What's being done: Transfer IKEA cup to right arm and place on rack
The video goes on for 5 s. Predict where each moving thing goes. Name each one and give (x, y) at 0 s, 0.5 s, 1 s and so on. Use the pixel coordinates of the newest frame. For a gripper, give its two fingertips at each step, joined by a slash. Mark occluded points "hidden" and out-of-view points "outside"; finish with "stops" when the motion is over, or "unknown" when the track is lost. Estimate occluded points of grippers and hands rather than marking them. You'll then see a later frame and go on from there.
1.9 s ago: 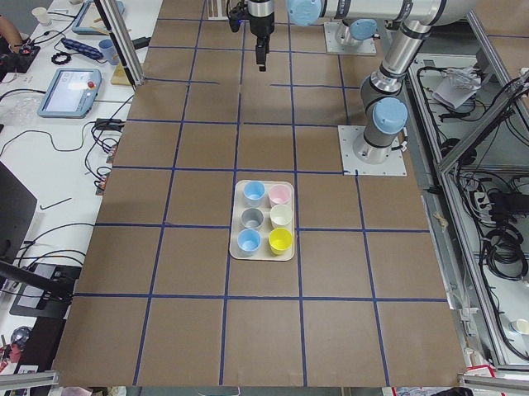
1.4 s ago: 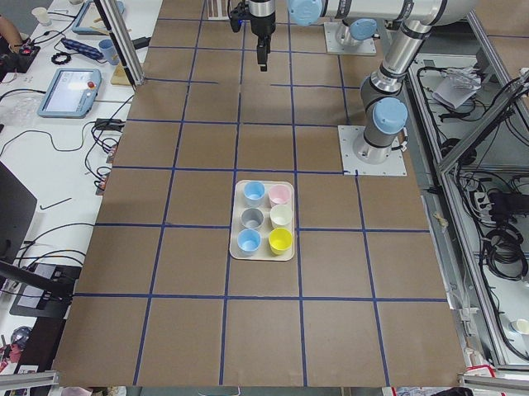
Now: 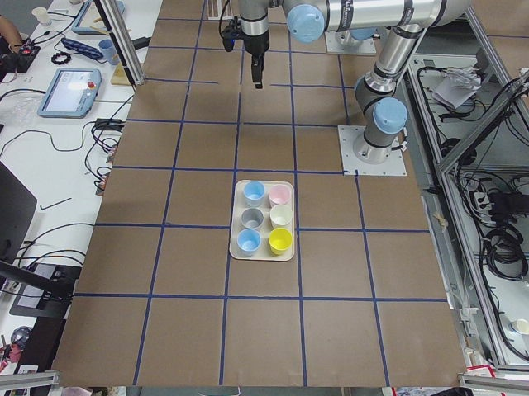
light blue cup: (255, 193) (255, 193) (255, 193) (255, 193) (255, 193) (255, 193) (255, 193) (255, 194) (257, 189) (255, 166) (252, 135)
robot's left gripper: (259, 88)/(261, 71) (255, 110)/(259, 90) (249, 147)/(256, 126) (244, 181)/(255, 160) (240, 200)/(253, 180) (243, 206)/(255, 188) (245, 205)/(255, 189) (247, 205)/(256, 191) (252, 200)/(254, 197) (249, 188)/(249, 187) (242, 149)/(242, 148)

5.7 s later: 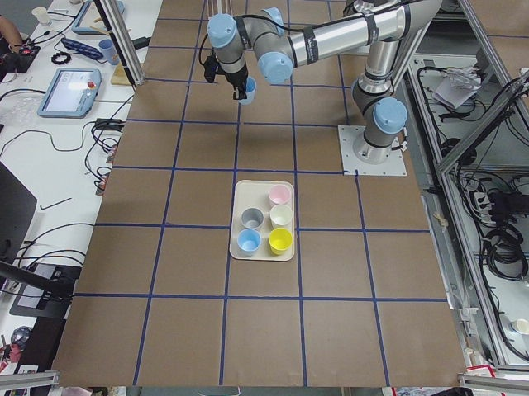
light blue cup: (246, 90) hidden hidden hidden (255, 4) (256, 2) (256, 0) (256, 0) (256, 0) hidden hidden
robot's left gripper: (244, 99)/(244, 99) (253, 58)/(253, 57) (260, 25)/(260, 24) (258, 14)/(257, 13) (258, 7)/(258, 7) (262, 3)/(261, 2) outside outside stops

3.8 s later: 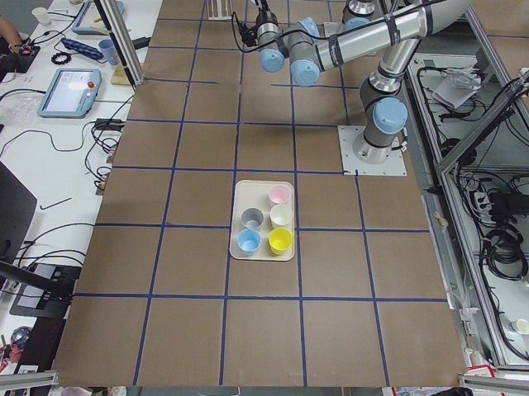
robot's left gripper: outside outside outside outside outside (268, 1)/outside (266, 10)/outside (266, 30)/(256, 7) (257, 59)/(250, 35) (253, 82)/(248, 61) (256, 88)/(254, 71)

